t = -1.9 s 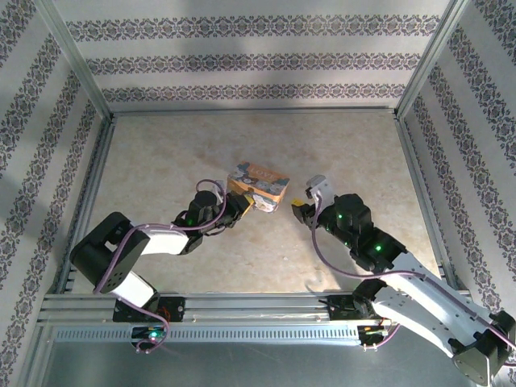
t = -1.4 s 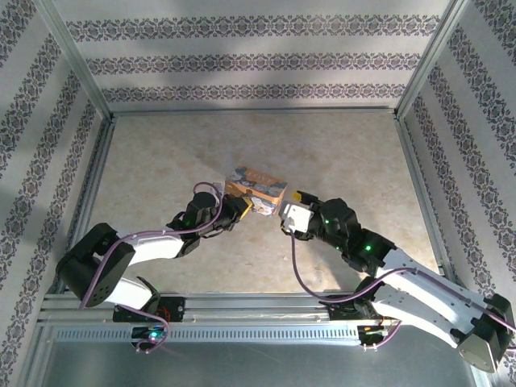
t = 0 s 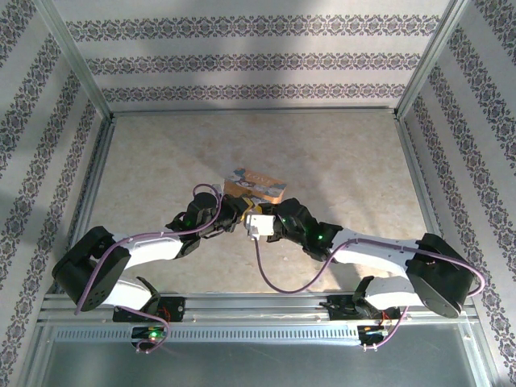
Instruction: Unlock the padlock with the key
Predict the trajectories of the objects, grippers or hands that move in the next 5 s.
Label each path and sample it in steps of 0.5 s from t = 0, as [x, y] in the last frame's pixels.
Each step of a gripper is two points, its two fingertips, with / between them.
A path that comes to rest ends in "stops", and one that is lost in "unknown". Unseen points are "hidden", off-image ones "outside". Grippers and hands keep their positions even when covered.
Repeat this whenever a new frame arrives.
robot's left gripper: [250, 205]/[250, 204] [250, 205]/[250, 205] [249, 206]/[250, 205] [249, 205]/[249, 204] [249, 205]/[250, 204] [250, 204]/[250, 203] [250, 205]/[251, 204] [251, 206]/[251, 205] [252, 207]/[253, 207] [250, 213]/[250, 212] [251, 218]/[251, 218]
robot's right gripper: [256, 217]/[257, 209] [254, 216]/[255, 210] [253, 212]/[254, 208] [253, 210]/[253, 210] [254, 210]/[254, 210] [253, 210]/[253, 209] [253, 210]/[253, 210] [251, 210]/[251, 210] [258, 211]/[266, 203] [281, 196]/[298, 189] [278, 202]/[294, 198]

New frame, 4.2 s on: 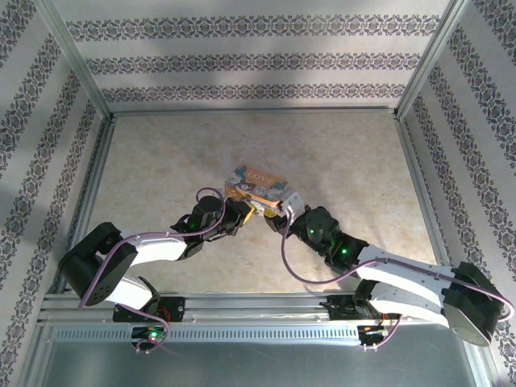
small blue padlock: [252, 206] [253, 207] [254, 209] [255, 210] hidden hidden hidden hidden [262, 211] stops
small silver key: [257, 212] [258, 214] [258, 216] [259, 219] [263, 220] hidden hidden hidden [268, 217] stops
robot's left gripper: [251, 209]/[252, 208] [249, 217]/[250, 216] [252, 217]/[253, 217] [255, 216]/[255, 216] [258, 217]/[261, 214] [259, 218]/[263, 215] [264, 214]/[267, 212] [267, 213]/[270, 211] [266, 214]/[269, 212] [240, 193]/[252, 189] [207, 183]/[224, 175]
robot's right gripper: [267, 208]/[280, 197] [282, 198]/[298, 193] [277, 201]/[293, 198] [277, 203]/[293, 201] [276, 205]/[293, 203] [278, 205]/[294, 203] [278, 205]/[294, 204] [279, 204]/[295, 203] [282, 203]/[298, 202] [283, 201]/[301, 201] [275, 202]/[296, 204]

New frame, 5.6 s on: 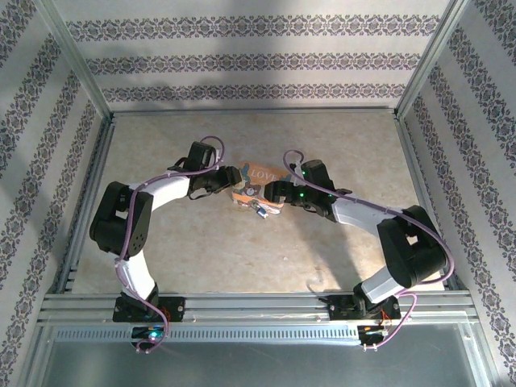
orange LOVE tin box: [261, 187] [252, 190] [248, 192] [244, 193] stops
robot's left gripper: [231, 184]/[240, 180] [226, 196]/[234, 192] [219, 207]/[227, 203] [218, 207]/[226, 203] [218, 207]/[226, 203] [218, 207]/[226, 203] [218, 207]/[226, 203] [218, 207]/[226, 203] [218, 206]/[225, 202] [218, 208]/[226, 203] [224, 207]/[231, 202]
robot's right gripper: [266, 191]/[287, 194] [260, 184]/[278, 187] [255, 182]/[275, 182] [263, 209]/[282, 200] [261, 233]/[275, 217] [257, 231]/[266, 216] [254, 222]/[261, 210] [257, 217]/[261, 211] [260, 212]/[260, 211] stops

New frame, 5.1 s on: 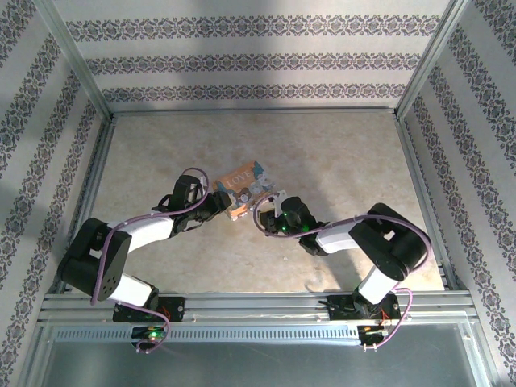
small blue padlock: [258, 211] [256, 211] [255, 210] [256, 204] [258, 198] [268, 191] [277, 186] [284, 196] [284, 224] [279, 242] [271, 249]
small silver key: hidden [255, 219] [253, 218] [254, 212] [255, 205] [265, 198] [274, 193] [283, 204] [284, 234] [279, 253] [271, 258]
robot's left gripper: [224, 207]/[231, 202] [224, 206]/[231, 201] [225, 206]/[232, 201] [226, 206]/[233, 201] [226, 207]/[234, 202] [221, 210]/[232, 203] [200, 204]/[217, 196] [172, 200]/[196, 191] [163, 203]/[189, 194] stops
robot's right gripper: [260, 214]/[261, 214] [257, 210]/[257, 210] [257, 208]/[258, 208] [261, 205]/[261, 205] [263, 195]/[263, 195] [268, 191]/[268, 191] [283, 184]/[284, 184] [288, 189]/[288, 189] [288, 223]/[288, 223] [282, 241]/[282, 241] [273, 248]/[273, 248]

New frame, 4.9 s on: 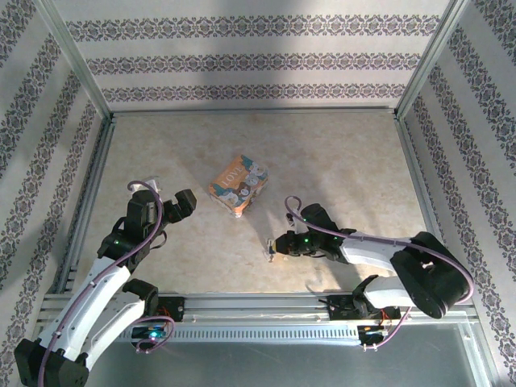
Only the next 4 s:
robot's left gripper: [163, 203]/[189, 194] [163, 204]/[189, 194] [159, 207]/[186, 197] [144, 205]/[173, 195] [134, 202]/[165, 195] [135, 202]/[166, 197] [139, 197]/[169, 193] [149, 189]/[178, 188] [153, 185]/[181, 185]
robot's right gripper: [274, 247]/[274, 247] [272, 245]/[278, 247] [287, 220]/[300, 222] [312, 204]/[337, 207] [335, 186]/[363, 190] [336, 184]/[363, 186] [329, 183]/[356, 182] [333, 173]/[360, 173] [333, 174]/[360, 174]

